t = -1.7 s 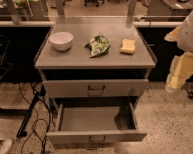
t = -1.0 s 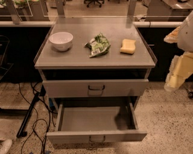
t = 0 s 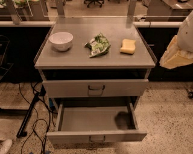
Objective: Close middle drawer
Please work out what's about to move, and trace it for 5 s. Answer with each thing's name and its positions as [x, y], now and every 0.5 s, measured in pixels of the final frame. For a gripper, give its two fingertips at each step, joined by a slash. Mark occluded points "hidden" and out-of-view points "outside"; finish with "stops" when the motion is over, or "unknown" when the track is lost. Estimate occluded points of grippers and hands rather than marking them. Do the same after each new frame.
robot gripper with yellow fingers: [160, 62]/[161, 65] [160, 63]/[161, 66] [158, 72]/[159, 75] [154, 86]/[155, 89] [151, 102]/[152, 105] [148, 108]/[149, 111] [140, 122]/[141, 125] [135, 131]/[136, 134] [133, 136]/[134, 139] [126, 137]/[127, 140] [124, 140]/[126, 143]

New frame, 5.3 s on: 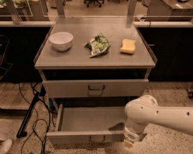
gray drawer with metal handle: [96, 122] [96, 122] [96, 122] [96, 122] [96, 122] [96, 121] [96, 118] [96, 115] [96, 111] [96, 104] [96, 102]
robot gripper with yellow fingers: [125, 143]/[127, 146] [124, 144]/[127, 147] [122, 142]/[125, 145] [120, 143]/[122, 146] [118, 143]/[120, 146] [116, 141]/[118, 144] [114, 137]/[116, 140] [113, 134]/[115, 137] [112, 129]/[115, 132] [110, 121]/[113, 124] [109, 118]/[112, 121]

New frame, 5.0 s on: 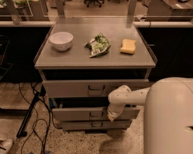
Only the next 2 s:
robot gripper with yellow fingers: [109, 118]/[112, 121] [110, 116]/[112, 119] [110, 114]/[113, 117] [110, 112]/[113, 115] [111, 110]/[113, 113]

